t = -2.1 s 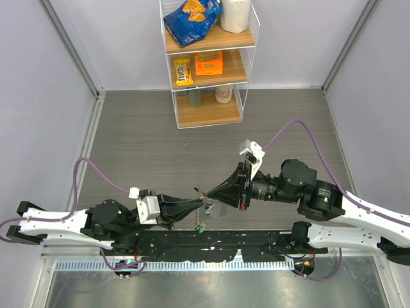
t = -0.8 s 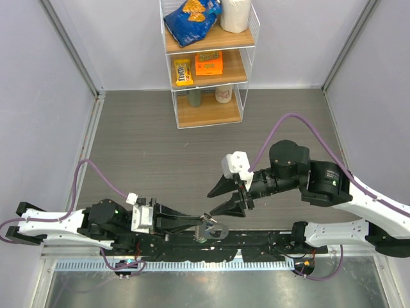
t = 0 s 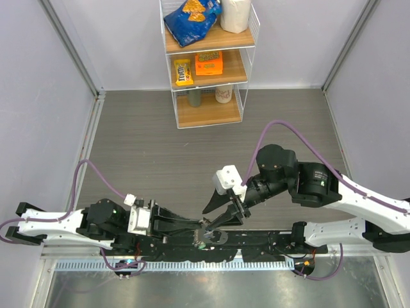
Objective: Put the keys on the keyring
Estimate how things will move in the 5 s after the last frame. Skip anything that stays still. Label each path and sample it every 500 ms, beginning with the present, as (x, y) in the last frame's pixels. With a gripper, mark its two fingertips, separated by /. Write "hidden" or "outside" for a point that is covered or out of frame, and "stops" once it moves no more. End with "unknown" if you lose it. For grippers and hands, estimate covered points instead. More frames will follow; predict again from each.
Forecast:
metal keyring plate with keys: (210, 236) (209, 237) (207, 237) (202, 233) (203, 232) (205, 231) (208, 230) (204, 231) stops
robot's left gripper: (202, 225)/(202, 225) (201, 224)/(201, 224) (199, 224)/(199, 224) (194, 212)/(193, 227) (202, 211)/(203, 222) (200, 212)/(201, 221) (202, 217)/(202, 217) stops
robot's right gripper: (208, 227)/(203, 213) (205, 226)/(202, 219) (202, 222)/(202, 222) (203, 221)/(203, 220) (203, 216)/(202, 216) (202, 216)/(202, 215) (203, 218)/(203, 217) (204, 221)/(202, 211) (208, 220)/(207, 207) (205, 217)/(204, 213) (205, 217)/(205, 216)

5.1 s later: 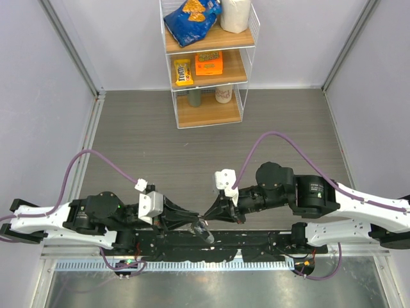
key with black tag: (203, 221) (204, 215) (205, 212) (205, 211) (203, 214) (201, 215) (202, 222) (203, 224) hidden hidden hidden
robot's left gripper: (200, 216)/(200, 216) (199, 214)/(199, 214) (200, 214)/(200, 214) (200, 213)/(200, 213) (198, 212)/(198, 212) (198, 213)/(198, 213) (195, 212)/(195, 217) (199, 219)/(200, 226) (200, 222)/(200, 230) (201, 223)/(201, 223) (202, 223)/(202, 223)
robot's right gripper: (204, 217)/(204, 216) (207, 218)/(207, 207) (206, 215)/(206, 203) (203, 219)/(202, 205) (201, 215)/(200, 210) (200, 214)/(199, 213) (201, 220)/(201, 219) (202, 223)/(202, 223) stops

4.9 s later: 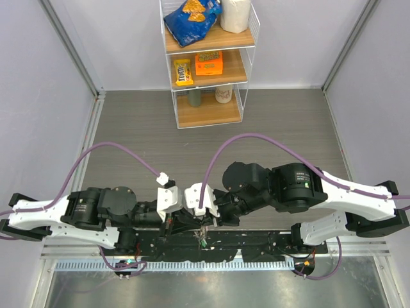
robot's left gripper: (202, 223)/(202, 223) (206, 219)/(206, 219) (204, 214)/(205, 219) (201, 212)/(202, 218) (199, 215)/(200, 222) (201, 223)/(201, 225) (201, 222)/(202, 226) (200, 219)/(201, 226) (198, 217)/(199, 224) stops

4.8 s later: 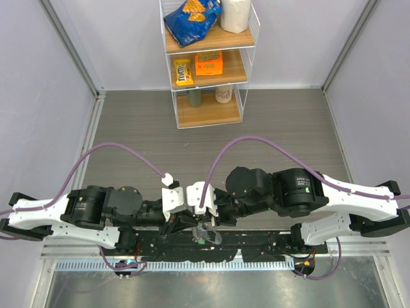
metal keyring plate with keys: (206, 235) (201, 232) (205, 231) (204, 230) (201, 231) (197, 231) (194, 229) (195, 223) stops
robot's left gripper: (197, 219)/(198, 221) (196, 216)/(198, 223) (198, 220)/(198, 220) (197, 218)/(197, 218) (194, 214)/(194, 214) (192, 220)/(192, 220) (192, 215)/(192, 215) (192, 211)/(192, 211) stops
robot's right gripper: (200, 219)/(199, 219) (199, 220)/(199, 219) (200, 220)/(199, 219) (200, 220)/(200, 217) (217, 219)/(217, 202) (212, 220)/(211, 203) (211, 221)/(209, 203) (209, 214)/(208, 192) (197, 213)/(196, 205) (199, 211)/(199, 210) (199, 210)/(199, 209)

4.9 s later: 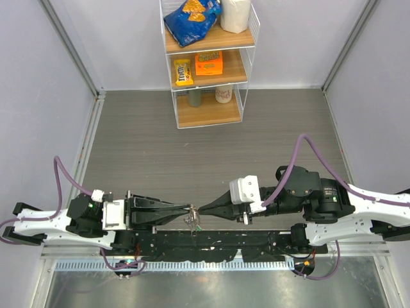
metal keyring plate with keys: (193, 221) (193, 223) (192, 236) (190, 242) (193, 247) (188, 237) (191, 231) (191, 235) (189, 233) (193, 228) (195, 227)
key with black tag: (201, 210) (201, 210) (198, 220) (197, 226) (198, 228) (197, 225) (195, 223) (193, 223) (192, 223) (194, 221) (197, 220)
robot's left gripper: (189, 209)/(189, 209) (190, 211)/(190, 211) (188, 226)/(188, 226) (188, 234)/(188, 234) (189, 234)/(189, 234) (188, 224)/(188, 224) (188, 218)/(188, 218) (185, 217)/(185, 217) (185, 218)/(185, 220) (184, 207)/(184, 217) (193, 211)/(193, 221)
robot's right gripper: (199, 211)/(199, 210) (199, 208)/(199, 207) (196, 217)/(196, 216) (194, 224)/(193, 223) (203, 226)/(200, 213) (199, 228)/(195, 209) (191, 226)/(188, 213) (186, 220)/(186, 216) (186, 218)/(186, 217) (192, 216)/(192, 216) (193, 212)/(193, 212)

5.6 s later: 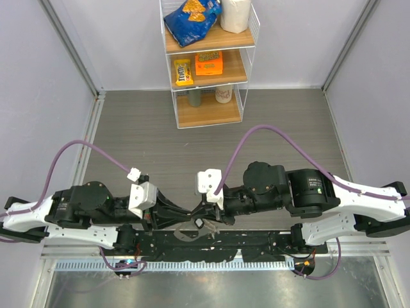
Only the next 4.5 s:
robot's right gripper: (192, 214)/(192, 213) (192, 214)/(192, 214) (202, 215)/(202, 201) (198, 220)/(198, 205) (196, 220)/(195, 207) (194, 215)/(194, 214) (199, 219)/(199, 212) stops

